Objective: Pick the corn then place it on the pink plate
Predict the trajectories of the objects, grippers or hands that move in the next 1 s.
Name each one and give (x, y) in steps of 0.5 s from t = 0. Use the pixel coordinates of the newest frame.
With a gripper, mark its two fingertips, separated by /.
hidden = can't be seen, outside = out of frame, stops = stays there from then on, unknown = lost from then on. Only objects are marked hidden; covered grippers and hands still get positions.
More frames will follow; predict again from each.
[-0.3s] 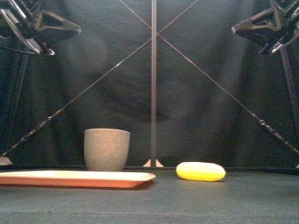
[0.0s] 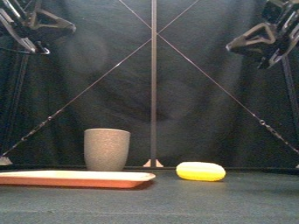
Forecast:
right gripper: (227, 47)/(228, 49) (206, 92)/(208, 94) (195, 130)/(200, 142)

